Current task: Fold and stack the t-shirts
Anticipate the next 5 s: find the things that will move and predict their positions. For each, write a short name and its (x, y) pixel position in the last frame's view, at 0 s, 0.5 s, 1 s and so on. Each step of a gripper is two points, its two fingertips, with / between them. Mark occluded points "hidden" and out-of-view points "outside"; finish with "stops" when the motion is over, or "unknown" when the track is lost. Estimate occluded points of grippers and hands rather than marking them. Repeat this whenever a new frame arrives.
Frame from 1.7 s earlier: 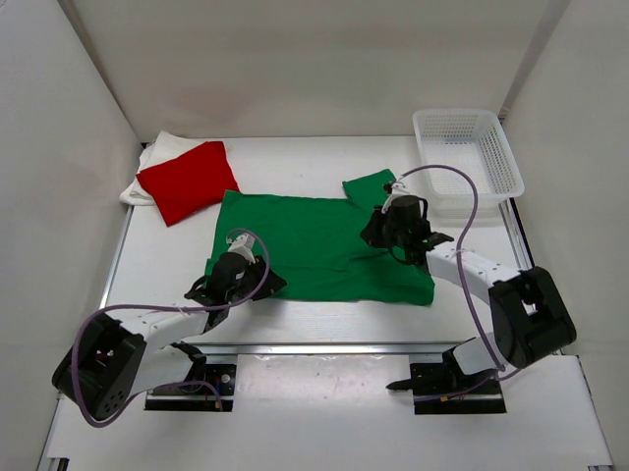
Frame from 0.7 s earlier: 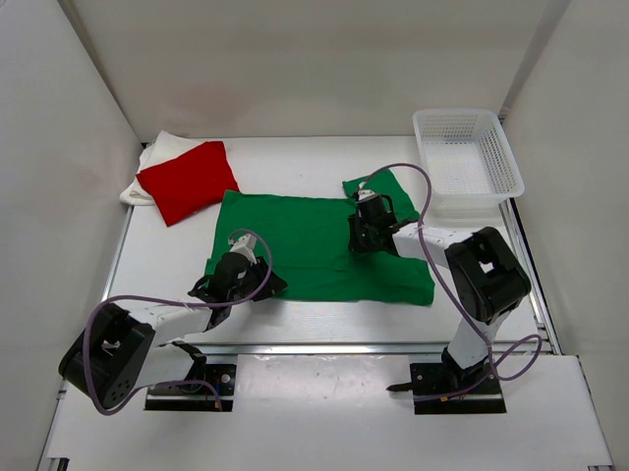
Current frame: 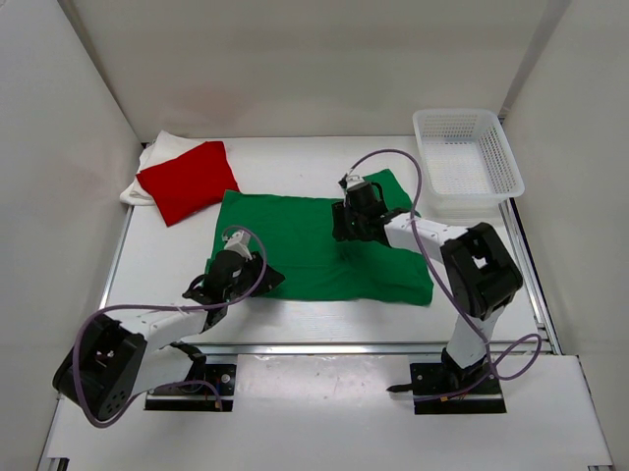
robot's left gripper: (280, 277)/(284, 276) (281, 284)/(286, 283) (270, 303)/(275, 302) (252, 230)/(252, 230) (226, 193)/(231, 191) (223, 205)/(231, 201) (227, 206)/(227, 206) (230, 197)/(230, 197) (238, 196)/(238, 196) stops
robot's right gripper: (334, 234)/(347, 232) (385, 282)/(387, 282) (393, 297)/(397, 298) (371, 274)/(373, 274) (357, 276)/(359, 276) (353, 275)/(355, 275) (362, 257)/(364, 257) (373, 202)/(383, 204) (381, 179)/(393, 180) (385, 178)/(396, 179) (389, 176)/(391, 176)

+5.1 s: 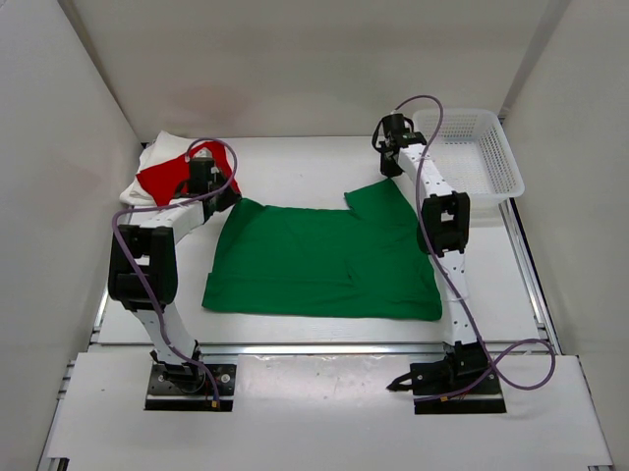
green t-shirt: (324, 259) (324, 261) (325, 267) (325, 273) (325, 279) (325, 280) (325, 280) (325, 280) (325, 280) (325, 279) (319, 271)
robot's left gripper: (238, 196)/(238, 196) (225, 207)/(225, 207) (217, 205)/(217, 205) (209, 223)/(209, 223) (200, 251)/(206, 245) (268, 272)/(271, 272) (275, 276)/(277, 275) (276, 277)/(278, 276) (273, 268)/(276, 267) (281, 257)/(283, 256) (256, 271)/(257, 269)
robot's right gripper: (388, 176)/(391, 176) (406, 200)/(409, 200) (418, 241)/(420, 241) (430, 268)/(433, 269) (426, 279)/(436, 280) (361, 297)/(366, 295) (366, 279)/(376, 277) (368, 279)/(373, 277) (355, 292)/(366, 289) (387, 253)/(389, 253) (378, 229)/(380, 230)

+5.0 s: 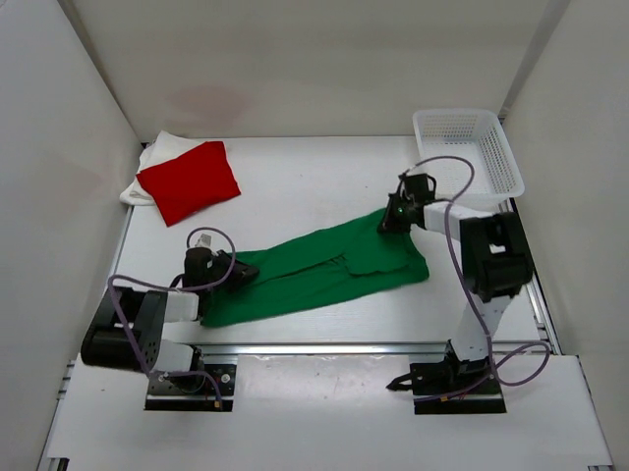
green t-shirt: (319, 271) (313, 243) (311, 232) (311, 232) (310, 232) (323, 233) (348, 236) (348, 236) (350, 238) stops
robot's left gripper: (256, 271)/(257, 269) (254, 269)/(259, 266) (248, 270)/(253, 269) (220, 272)/(227, 266) (216, 272)/(221, 267) (235, 285)/(240, 281) (266, 294)/(276, 292) (290, 298)/(290, 298) (275, 309)/(280, 308) (284, 308)/(293, 306) (297, 317)/(297, 317)
robot's right gripper: (378, 229)/(380, 230) (337, 175)/(339, 175) (344, 197)/(352, 194) (336, 262)/(348, 263) (330, 254)/(332, 254) (359, 248)/(361, 249) (372, 261)/(381, 262) (373, 285)/(375, 286) (384, 282)/(386, 283) (375, 295)/(388, 297) (372, 329)/(374, 329)

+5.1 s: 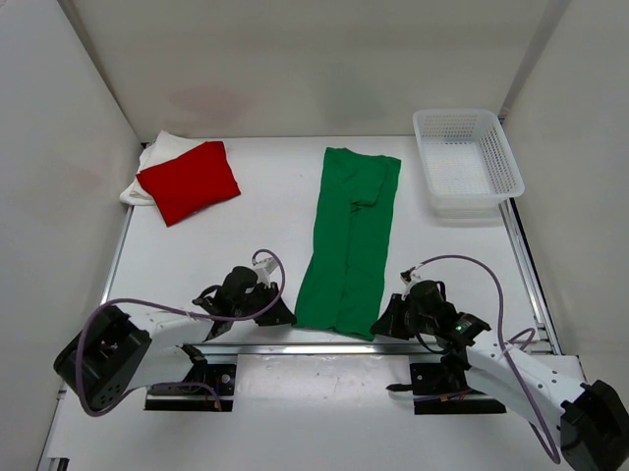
green t-shirt: (351, 241) (352, 233) (353, 224) (354, 218) (354, 218) (351, 221) (344, 228) (342, 233) (331, 261) (326, 251) (322, 239)
robot's left gripper: (296, 319)/(296, 319) (288, 315)/(288, 315) (317, 220)/(317, 220) (319, 207)/(320, 207) (325, 219)/(329, 217) (318, 268)/(321, 267) (301, 272)/(310, 270) (308, 276)/(308, 276) (290, 309)/(290, 309) (297, 227)/(297, 227) (287, 203)/(290, 201)
robot's right gripper: (371, 330)/(373, 330) (371, 339)/(373, 339) (390, 249)/(392, 250) (389, 220)/(391, 222) (390, 225)/(393, 227) (375, 273)/(377, 274) (377, 282)/(390, 285) (375, 283)/(377, 284) (365, 319)/(367, 319) (378, 235)/(380, 235) (362, 208)/(364, 209)

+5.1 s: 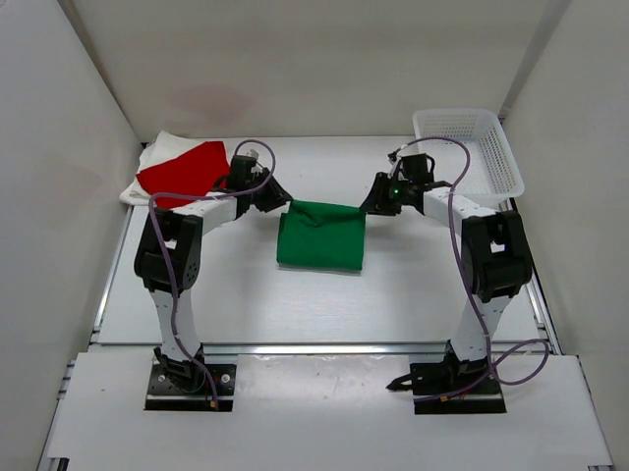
green t-shirt: (321, 236) (321, 236) (319, 247) (319, 247) (319, 248) (319, 252) (319, 252) (319, 253) (318, 254) (323, 251) (293, 202)
robot's left gripper: (285, 201)/(290, 198) (303, 233)/(306, 231) (290, 250)/(294, 246) (285, 218)/(289, 215) (286, 222)/(286, 222) (273, 232)/(273, 232) (272, 211)/(274, 208) (287, 256)/(288, 255) (268, 250)/(276, 244) (283, 258)/(290, 255) (302, 188)/(303, 188)
robot's right gripper: (361, 209)/(368, 211) (353, 242)/(355, 242) (355, 256)/(360, 257) (359, 222)/(368, 223) (357, 222)/(359, 223) (359, 226)/(360, 227) (362, 212)/(364, 213) (346, 229)/(347, 229) (341, 213)/(350, 215) (344, 243)/(356, 243) (363, 249)/(374, 250)

